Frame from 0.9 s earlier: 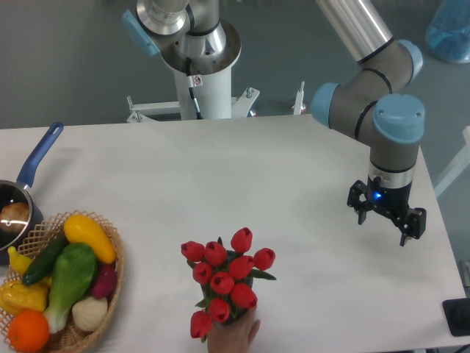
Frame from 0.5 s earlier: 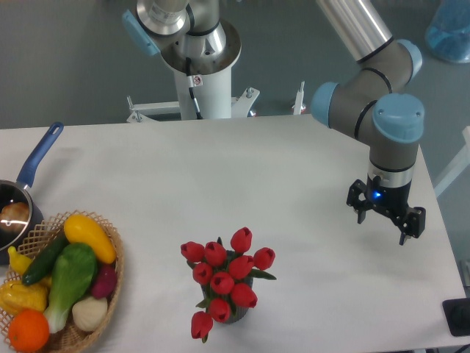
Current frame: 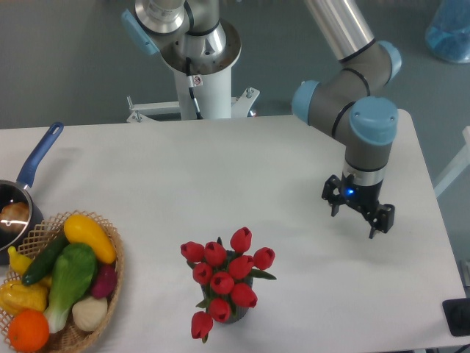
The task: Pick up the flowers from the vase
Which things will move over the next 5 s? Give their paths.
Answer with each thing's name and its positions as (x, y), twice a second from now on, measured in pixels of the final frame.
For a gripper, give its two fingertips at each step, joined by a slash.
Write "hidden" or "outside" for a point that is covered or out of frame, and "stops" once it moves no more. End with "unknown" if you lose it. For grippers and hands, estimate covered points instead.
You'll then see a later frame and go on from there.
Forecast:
red tulip bouquet: (226, 278) (226, 278) (226, 278) (226, 278) (226, 278) (224, 277) (217, 278) (215, 278) (226, 270) (240, 260) (255, 249)
gripper: (371, 231)/(336, 211) (357, 244)/(318, 227) (311, 269)/(271, 244) (285, 271)/(246, 240) (259, 281)/(223, 247) (247, 283)/(212, 248) (225, 277)/(215, 266) (226, 272)/(222, 268) (237, 263)/(233, 259) (243, 251)/(239, 247) (253, 248)/(250, 245)

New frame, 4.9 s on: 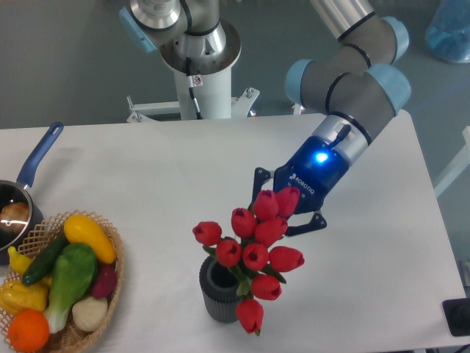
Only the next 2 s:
red tulip bouquet: (253, 252) (272, 230) (290, 210) (342, 210) (394, 225)
gripper: (252, 248)/(249, 245) (263, 229)/(259, 225) (279, 210)/(275, 206) (311, 201)/(308, 199) (401, 217)/(401, 217)

